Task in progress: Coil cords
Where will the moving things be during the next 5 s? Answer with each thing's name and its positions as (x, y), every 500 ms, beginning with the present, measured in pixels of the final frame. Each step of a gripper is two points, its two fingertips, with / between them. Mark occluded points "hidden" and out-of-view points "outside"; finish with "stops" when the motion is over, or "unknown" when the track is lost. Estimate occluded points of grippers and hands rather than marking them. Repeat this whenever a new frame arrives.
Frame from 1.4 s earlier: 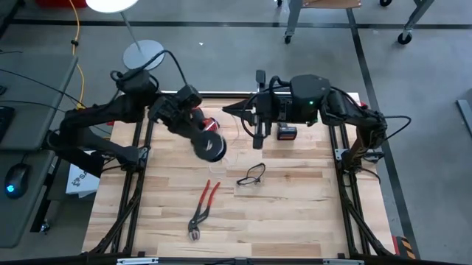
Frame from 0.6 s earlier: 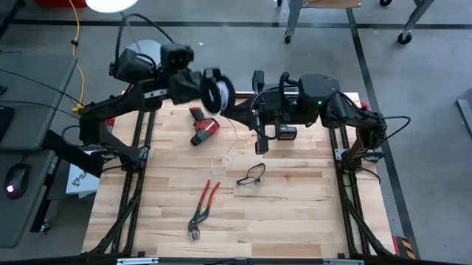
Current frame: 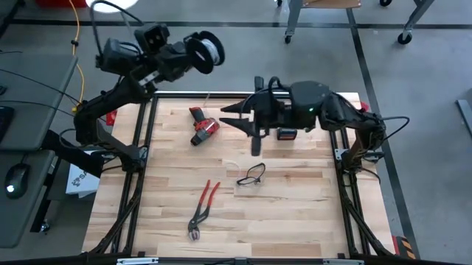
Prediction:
black spool: (205, 52) (204, 51) (202, 50) (201, 49) (202, 46) (195, 40) (195, 65) (199, 85) (213, 107) (226, 128) (215, 95)
white cord: (210, 118) (210, 120) (210, 121) (210, 123) (209, 122) (206, 119) (233, 119) (246, 120) (242, 126) (237, 132) (233, 118)
robot's left gripper: (197, 58)/(197, 58) (195, 61)/(195, 61) (190, 55)/(190, 55) (191, 53)/(191, 53) (191, 51)/(191, 51) (185, 45)/(185, 45) (187, 64)/(187, 64) (191, 93)/(191, 93) (213, 131)/(213, 131) (218, 121)/(218, 121) (208, 94)/(208, 94)
robot's right gripper: (220, 118)/(220, 111) (198, 114)/(204, 99) (203, 115)/(208, 100) (203, 114)/(208, 99) (195, 118)/(198, 104) (198, 121)/(198, 120) (230, 129)/(230, 129) (245, 123)/(245, 123) (242, 111)/(242, 111) (225, 125)/(225, 125) (223, 119)/(223, 119)

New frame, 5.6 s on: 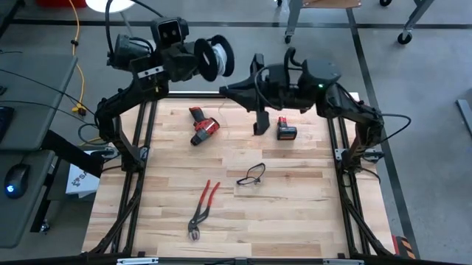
black spool: (215, 58) (205, 39) (197, 23) (198, 23) (200, 19) (199, 68) (213, 110) (231, 125) (231, 119) (232, 123) (236, 126)
white cord: (223, 103) (215, 99) (209, 97) (207, 101) (220, 111) (246, 112) (251, 106) (247, 110) (251, 110) (254, 105) (256, 102)
robot's left gripper: (199, 58)/(199, 58) (191, 27)/(191, 27) (183, 27)/(183, 27) (187, 27)/(187, 27) (184, 14)/(184, 14) (186, 66)/(186, 66) (202, 110)/(202, 110) (222, 117)/(222, 117) (218, 112)/(217, 112) (226, 111)/(226, 111) (224, 93)/(224, 93)
robot's right gripper: (220, 93)/(220, 93) (220, 97)/(220, 96) (202, 107)/(206, 94) (201, 110)/(203, 101) (216, 123)/(216, 123) (246, 122)/(246, 122) (245, 96)/(245, 96) (239, 90)/(239, 90) (243, 94)/(243, 94) (245, 90)/(245, 90) (248, 91)/(248, 91)

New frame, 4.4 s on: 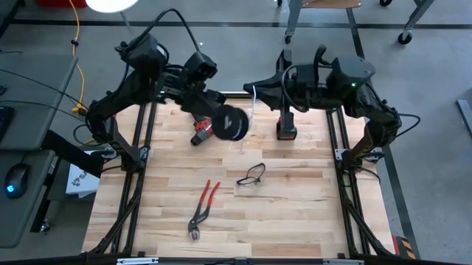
black spool: (231, 123) (235, 125) (239, 128) (241, 122) (241, 111) (242, 89) (242, 56) (246, 49) (220, 33) (201, 30) (185, 25)
white cord: (254, 105) (255, 103) (257, 100) (252, 108) (244, 122) (245, 117) (245, 104) (235, 110) (236, 109) (208, 94) (196, 94)
robot's left gripper: (220, 116)/(220, 116) (227, 97)/(227, 97) (227, 108)/(227, 108) (235, 117)/(235, 117) (229, 105)/(229, 105) (223, 89)/(223, 89) (229, 61)/(229, 61) (232, 49)/(231, 49) (202, 35)/(202, 35) (189, 33)/(189, 33) (175, 30)/(175, 30)
robot's right gripper: (244, 88)/(244, 88) (247, 92)/(247, 92) (250, 81)/(250, 81) (238, 84)/(238, 84) (233, 95)/(233, 95) (246, 88)/(246, 88) (235, 93)/(235, 93) (224, 102)/(224, 102) (228, 102)/(227, 99) (208, 104)/(211, 91) (206, 98)/(211, 85)

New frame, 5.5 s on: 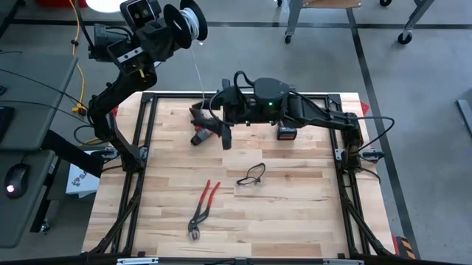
black spool: (185, 24) (174, 23) (174, 40) (187, 73) (200, 109) (214, 131) (225, 115) (235, 91) (227, 69) (206, 50) (204, 47)
white cord: (203, 99) (209, 105) (221, 111) (230, 106) (234, 97) (237, 102) (235, 110) (232, 118) (224, 113) (212, 99) (199, 96)
robot's left gripper: (175, 29)/(175, 29) (158, 26)/(158, 26) (173, 43)/(173, 43) (180, 79)/(180, 79) (188, 107)/(188, 107) (208, 126)/(208, 126) (219, 126)/(218, 126) (222, 96)/(222, 96) (208, 58)/(208, 58) (196, 50)/(196, 50) (188, 48)/(188, 48)
robot's right gripper: (192, 119)/(193, 105) (197, 124)/(197, 123) (221, 135)/(221, 135) (236, 128)/(236, 128) (242, 105)/(242, 105) (241, 94)/(241, 94) (234, 104)/(234, 104) (228, 114)/(228, 114) (226, 117)/(226, 117) (212, 114)/(215, 101) (201, 110)/(206, 98)

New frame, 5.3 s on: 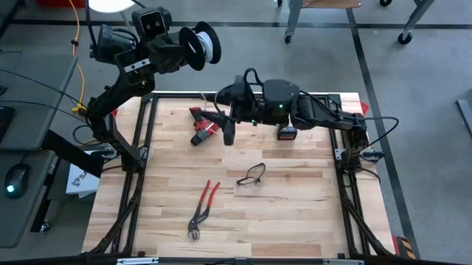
black spool: (200, 46) (200, 45) (194, 36) (188, 65) (205, 89) (207, 98) (207, 99) (207, 93) (204, 85) (204, 117) (227, 130)
white cord: (204, 96) (204, 97) (204, 98) (229, 104) (235, 102) (233, 106) (232, 107) (231, 107) (226, 106) (235, 105) (238, 121)
robot's left gripper: (188, 48)/(188, 48) (188, 48)/(188, 48) (180, 38)/(180, 38) (179, 62)/(179, 62) (196, 87)/(196, 87) (200, 99)/(200, 99) (199, 96)/(199, 96) (200, 91)/(200, 91) (192, 82)/(192, 82) (195, 112)/(194, 112) (217, 123)/(217, 123)
robot's right gripper: (199, 111)/(203, 98) (199, 117)/(200, 109) (210, 128)/(210, 128) (244, 125)/(244, 125) (247, 107)/(247, 107) (247, 98)/(247, 98) (247, 98)/(247, 98) (246, 105)/(246, 105) (247, 111)/(247, 111) (246, 99)/(246, 99) (229, 107)/(229, 107)

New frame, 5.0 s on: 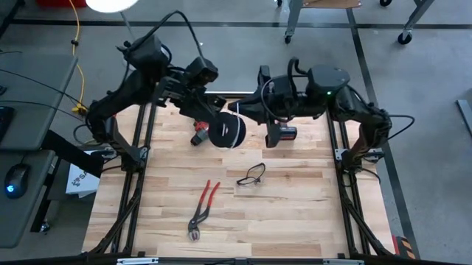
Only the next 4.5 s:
black spool: (227, 130) (230, 119) (220, 83) (209, 48) (202, 31) (197, 29) (193, 27) (193, 27) (187, 22) (193, 44)
white cord: (238, 121) (239, 116) (221, 110) (219, 96) (214, 92) (209, 87) (212, 92) (209, 89) (205, 83) (226, 89)
robot's left gripper: (217, 123)/(217, 123) (220, 114)/(220, 114) (210, 86)/(210, 86) (203, 55)/(203, 55) (185, 36)/(185, 36) (186, 35)/(186, 35) (182, 34)/(182, 34) (182, 34)/(182, 34) (179, 31)/(179, 31) (184, 33)/(184, 33)
robot's right gripper: (229, 107)/(229, 107) (229, 101)/(229, 101) (216, 103)/(216, 103) (217, 104)/(217, 103) (214, 109)/(216, 96) (201, 109)/(204, 97) (209, 125)/(210, 109) (206, 103)/(211, 89) (205, 102)/(206, 99) (235, 120)/(235, 120)

